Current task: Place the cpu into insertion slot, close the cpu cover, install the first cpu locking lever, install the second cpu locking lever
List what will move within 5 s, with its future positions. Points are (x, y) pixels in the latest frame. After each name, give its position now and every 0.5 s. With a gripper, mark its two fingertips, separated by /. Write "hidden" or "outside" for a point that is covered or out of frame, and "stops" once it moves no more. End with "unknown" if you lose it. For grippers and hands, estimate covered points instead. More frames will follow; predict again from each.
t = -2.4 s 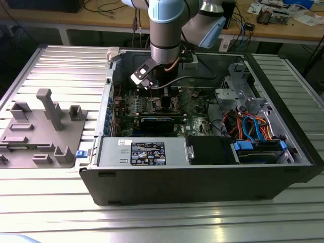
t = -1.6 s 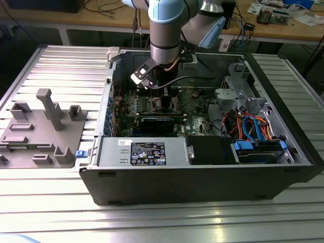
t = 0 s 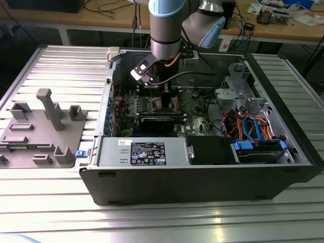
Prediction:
gripper: (165, 109)/(164, 98) (165, 108)/(164, 99) (163, 105)/(163, 102) (163, 103)/(163, 103) (163, 103)/(163, 103) (163, 103)/(163, 103) (163, 103)/(163, 103) (163, 103)/(163, 103) (163, 102)/(163, 102) stops

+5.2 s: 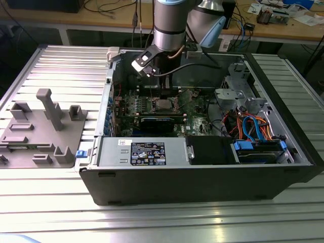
gripper: (164, 100)/(164, 100) (164, 99)/(164, 99) (164, 98)/(164, 97) (164, 96)/(164, 96) (164, 94)/(164, 94) (165, 93)/(165, 93) (165, 93)/(165, 93) (168, 93)/(168, 93) stops

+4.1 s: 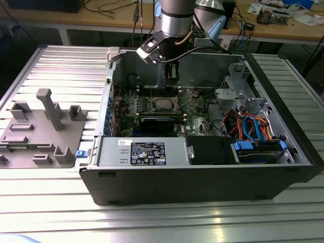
gripper: (169, 93)/(169, 93) (169, 93)/(169, 93) (170, 93)/(170, 93) (171, 93)/(171, 93) (173, 93)/(173, 93) (176, 94)/(176, 93) (177, 94)/(177, 93) (180, 94)/(180, 94) (181, 94)/(181, 94) (186, 94)/(186, 94) (189, 94)/(189, 94)

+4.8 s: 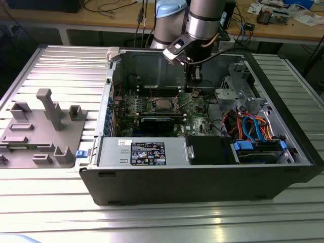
metal CPU socket cover: (184, 99) (184, 99) (184, 99) (184, 99) (184, 99) (183, 99) (182, 98) (181, 97) (179, 97) stops
gripper: (188, 94)/(188, 94) (192, 94)/(192, 94) (197, 95)/(197, 95) (198, 96)/(198, 96) (198, 98)/(198, 98) (196, 98)/(196, 98) (193, 98)/(193, 98) (191, 98)/(191, 98) (190, 98)/(190, 98) (187, 98)/(187, 97) (186, 98)/(186, 97)

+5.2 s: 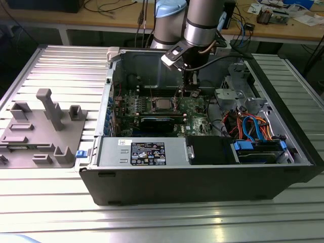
metal CPU socket cover: (177, 96) (174, 98) (171, 100) (169, 102) (166, 104) stops
gripper: (186, 98)/(186, 97) (184, 98)/(184, 97) (183, 98)/(183, 97) (182, 98)/(182, 97) (180, 97)/(180, 97) (179, 98)/(179, 97) (176, 98)/(176, 98) (172, 99)/(172, 99) (169, 101)/(169, 101) (164, 102)/(164, 101) (161, 103)/(161, 103)

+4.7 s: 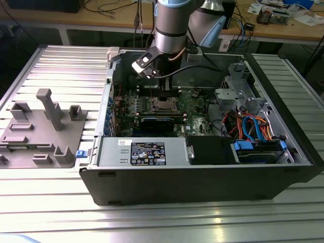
gripper: (163, 102)/(163, 102) (160, 104)/(160, 104) (158, 105)/(158, 105) (157, 106)/(157, 106) (157, 107)/(157, 106) (157, 106)/(157, 106) (158, 105)/(158, 105) (162, 105)/(162, 105) stops

